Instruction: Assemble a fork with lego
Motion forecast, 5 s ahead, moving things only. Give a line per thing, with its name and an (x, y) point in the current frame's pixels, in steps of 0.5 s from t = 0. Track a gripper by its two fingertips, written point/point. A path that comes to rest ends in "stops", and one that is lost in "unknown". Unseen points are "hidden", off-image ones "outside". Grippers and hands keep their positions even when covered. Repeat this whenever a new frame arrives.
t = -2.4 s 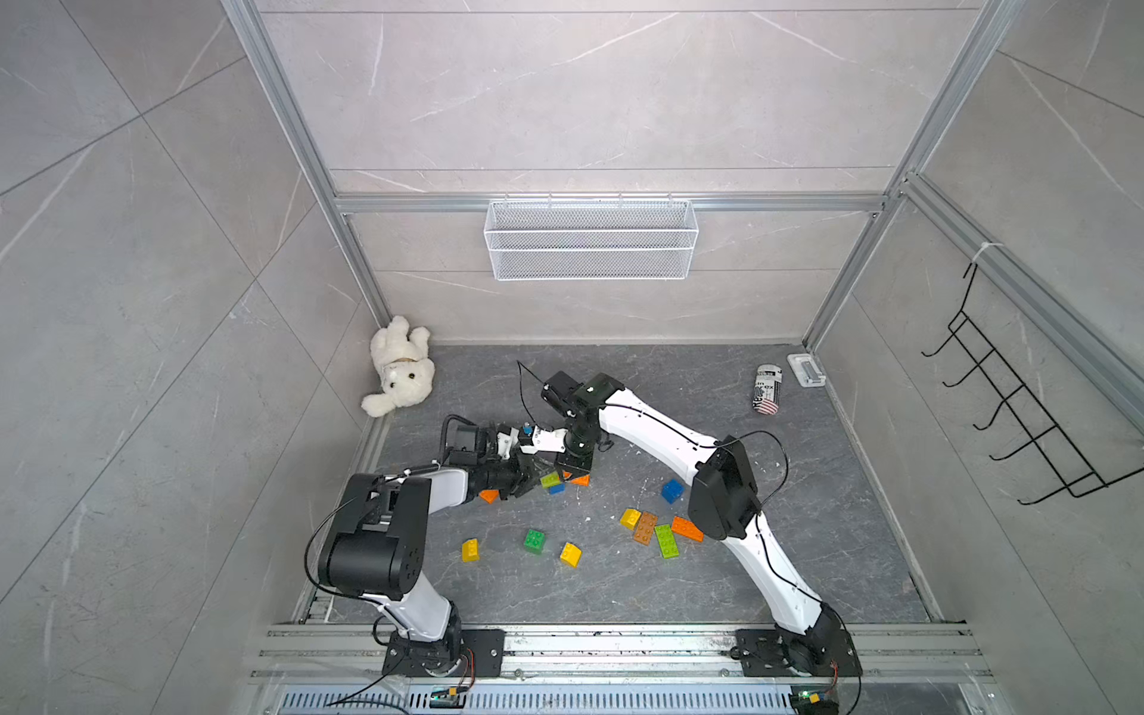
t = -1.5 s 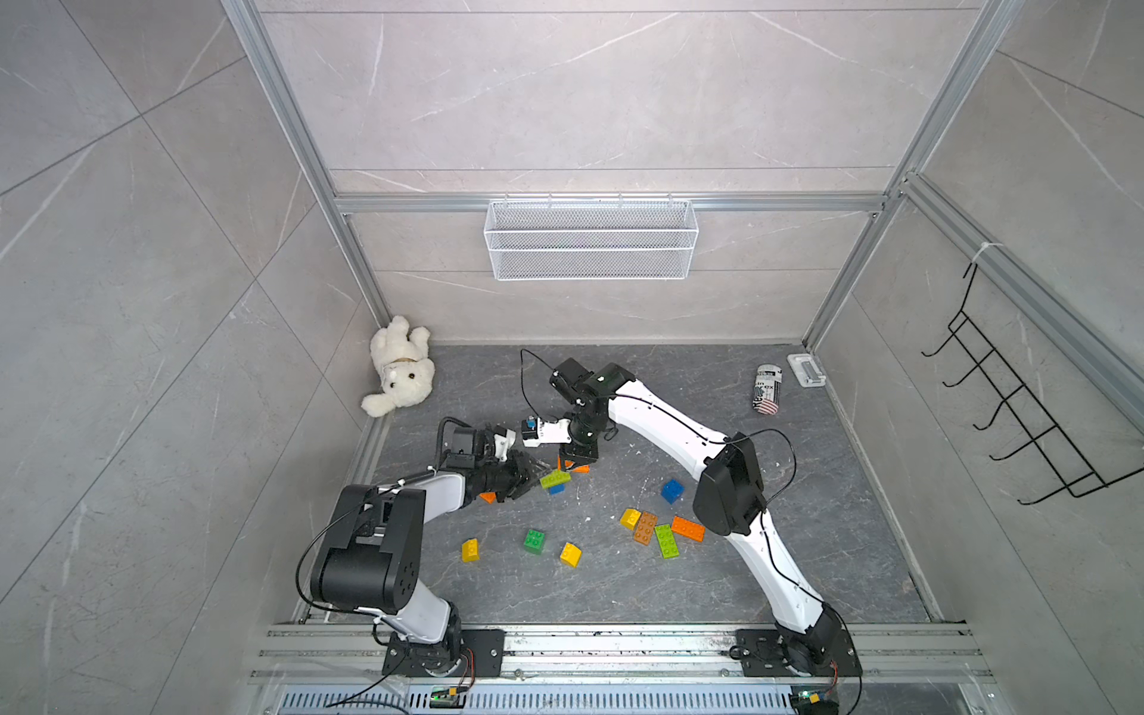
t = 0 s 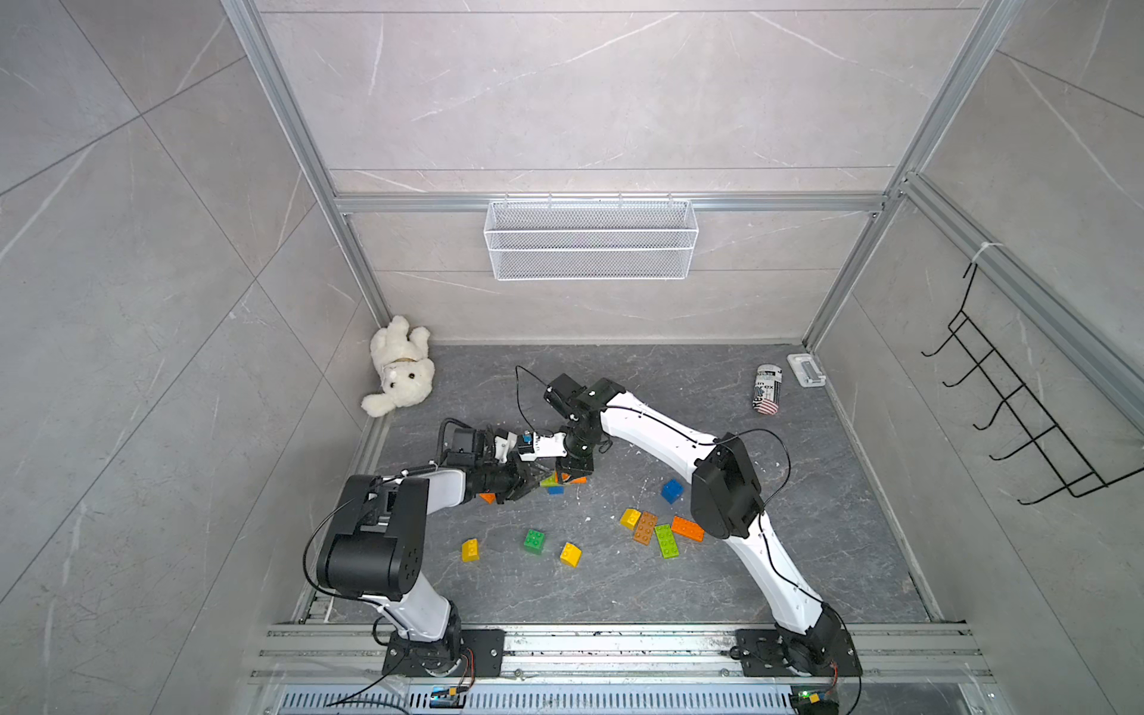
robot's left gripper: (542, 482)/(549, 474) (543, 480)/(549, 473) (543, 481)/(548, 474) (541, 481)/(547, 474) (535, 483)/(543, 474) (531, 480)/(541, 470) (525, 482)/(534, 472) (521, 482)/(531, 472) (521, 481)/(531, 471) (517, 479)/(527, 469) (511, 479)/(521, 469)
robot's right gripper: (562, 482)/(561, 470) (562, 482)/(561, 470) (561, 484)/(561, 470) (559, 484)/(559, 469) (556, 485)/(556, 469) (560, 488)/(561, 470) (564, 483)/(567, 461) (577, 499)/(581, 474) stops

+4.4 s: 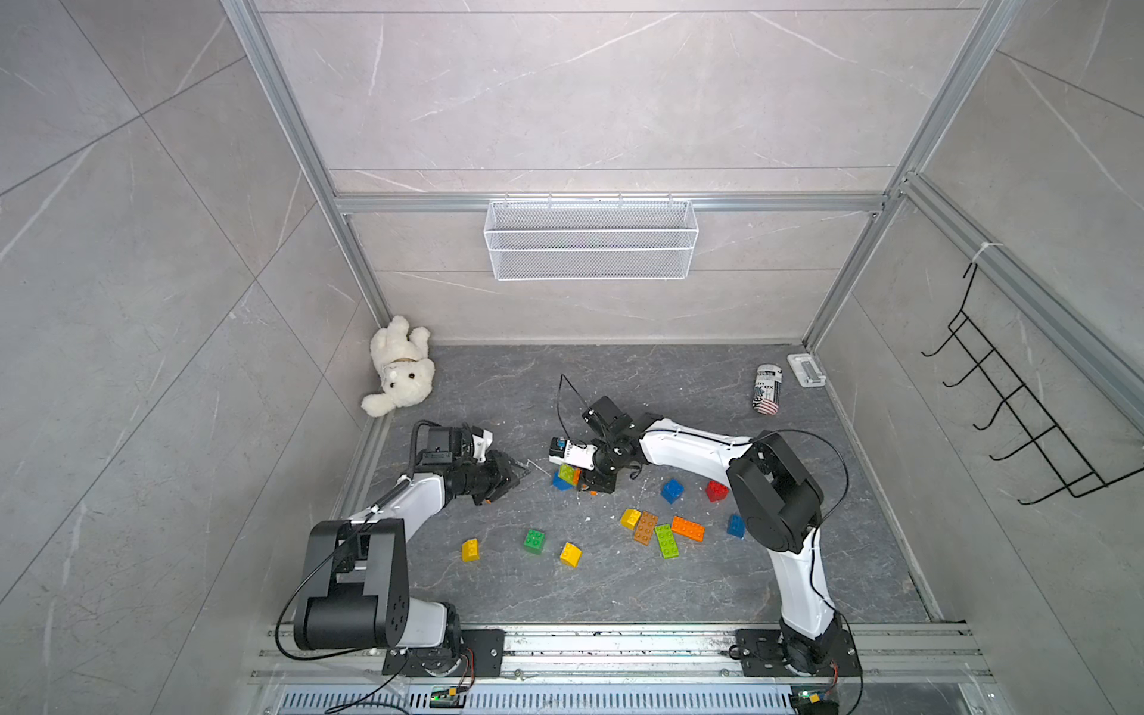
robot's left gripper: (519, 481)/(529, 470) (512, 477)/(522, 467) (500, 486)/(511, 475) (500, 491)/(510, 479) (494, 493)/(506, 480) (482, 458)/(507, 449) (486, 480)/(506, 491) (492, 481)/(509, 494) stops
robot's right gripper: (579, 489)/(581, 475) (583, 487)/(584, 473) (587, 500)/(588, 485) (581, 508)/(581, 487) (570, 513)/(572, 486) (584, 474)/(593, 445) (608, 477)/(624, 453) (607, 480)/(624, 458) stops

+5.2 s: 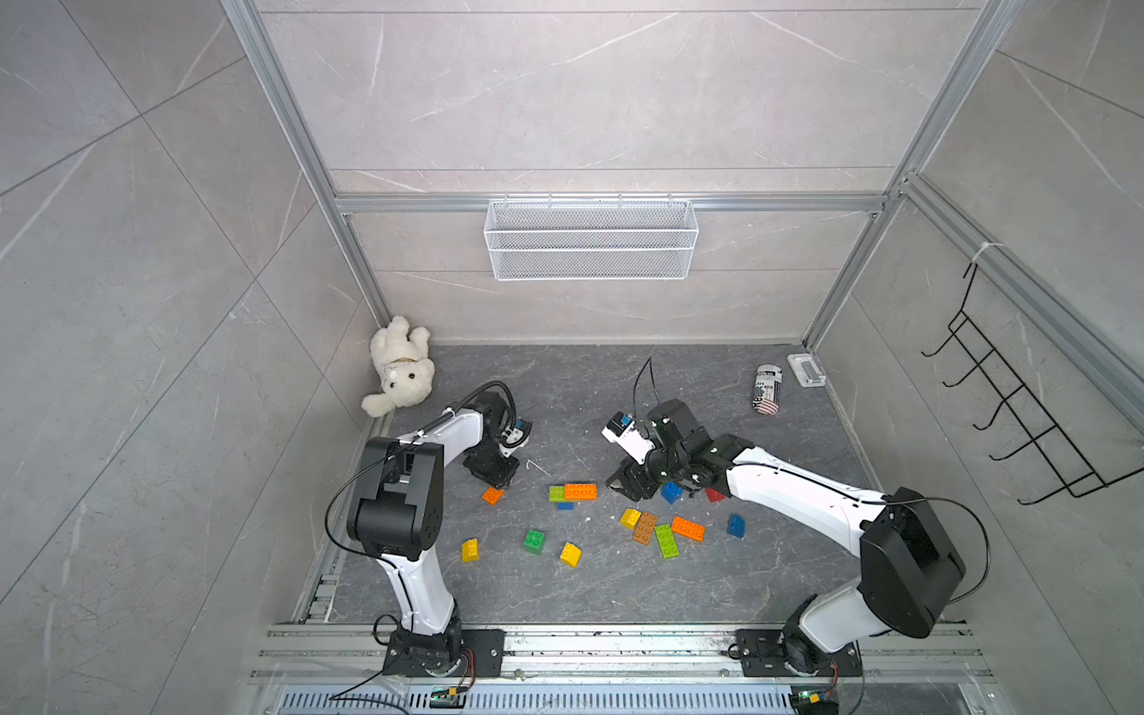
long orange brick: (495, 492) (513, 489) (538, 493) (545, 493) stops
robot's left gripper: (497, 482)/(508, 488) (515, 469)/(523, 478) (550, 489)/(553, 502) (556, 485)/(558, 498) (557, 482)/(558, 495) (557, 485)/(557, 497) (557, 489)/(557, 501) stops
robot's right gripper: (607, 484)/(622, 465) (609, 481)/(626, 465) (606, 489)/(624, 480) (609, 486)/(627, 481) (603, 487)/(618, 486) (595, 483)/(607, 488) (582, 489)/(593, 496) (578, 491)/(587, 498) stops

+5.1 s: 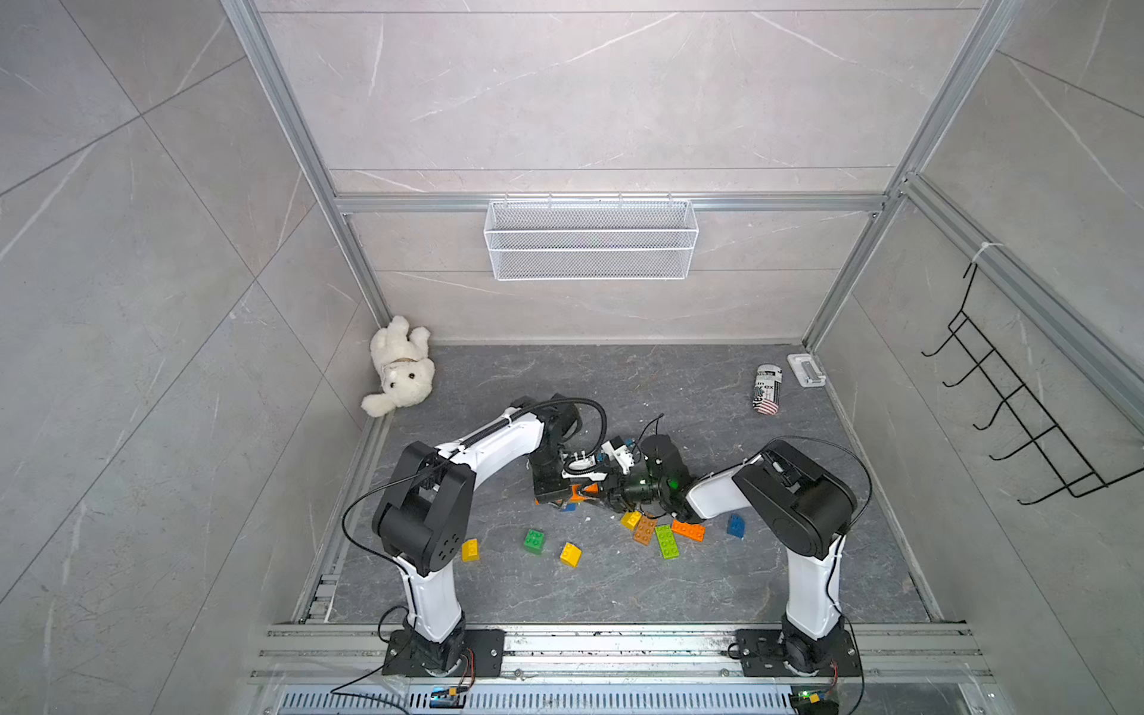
robot's left gripper: (560, 491)/(562, 510) (558, 485)/(562, 510) (542, 469)/(553, 500) (505, 446)/(532, 465) (456, 470)/(482, 455) (457, 469)/(477, 449) (458, 471)/(478, 452) stops
robot's right gripper: (576, 492)/(584, 498) (575, 489)/(585, 498) (580, 492)/(592, 500) (600, 502)/(616, 499) (532, 566)/(547, 538) (518, 567)/(533, 539) (530, 554)/(544, 528) (526, 552)/(538, 530) (529, 551)/(537, 534) (542, 518)/(545, 501) (569, 485)/(568, 468)

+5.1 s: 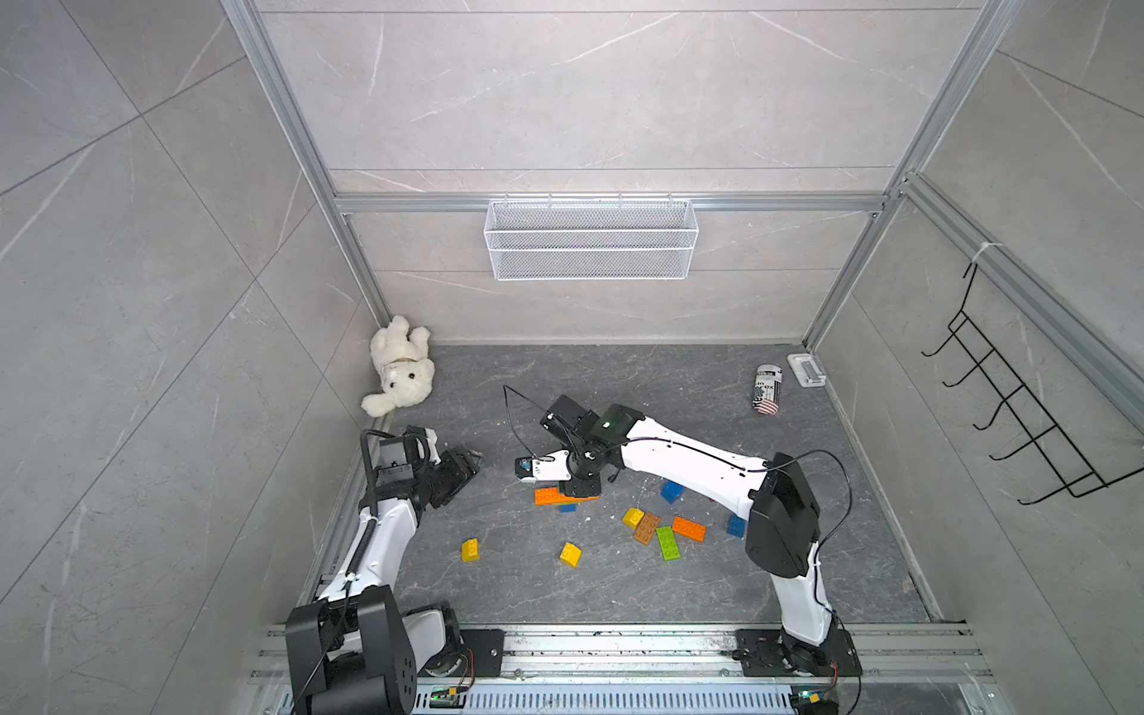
robot's left gripper: (465, 477)/(483, 458) (465, 477)/(484, 458) (465, 477)/(483, 459) (465, 478)/(484, 459) (465, 479)/(484, 461) (465, 481)/(484, 462) (465, 481)/(484, 462) (465, 482)/(484, 463) (479, 489)/(497, 472) (490, 497)/(509, 480) (491, 494)/(509, 476)
robot's right gripper: (567, 490)/(565, 474) (567, 492)/(565, 476) (568, 493)/(566, 477) (568, 494)/(566, 480) (567, 494)/(567, 480) (571, 500)/(571, 482) (571, 501)/(571, 479) (568, 494)/(570, 466) (589, 513)/(597, 484) (568, 562)/(578, 532) (567, 568)/(576, 543)

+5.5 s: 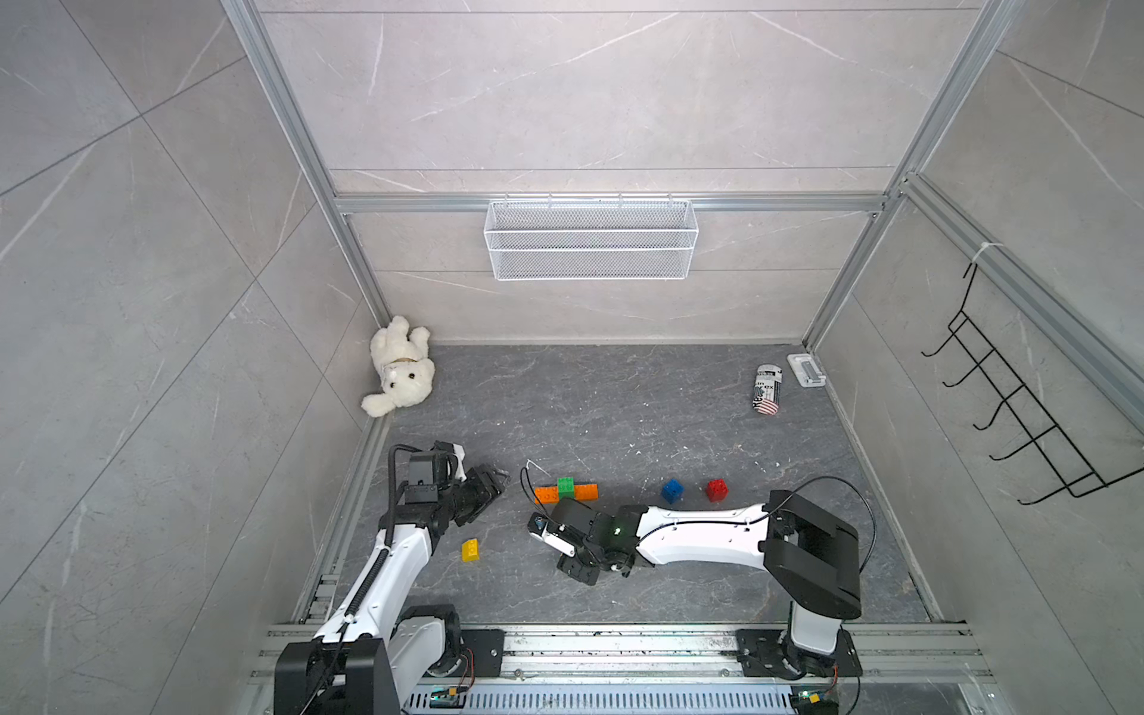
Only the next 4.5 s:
small yellow brick: hidden hidden (602, 508) (599, 497) (595, 485) stops
robot's left gripper: (491, 494)/(509, 476) (491, 494)/(509, 476) (514, 496)/(531, 480) (536, 501)/(552, 485) (543, 502)/(555, 490) stops
robot's right gripper: (565, 566)/(574, 543) (563, 563)/(569, 547) (590, 530)/(593, 514) (595, 493)/(595, 478) stops

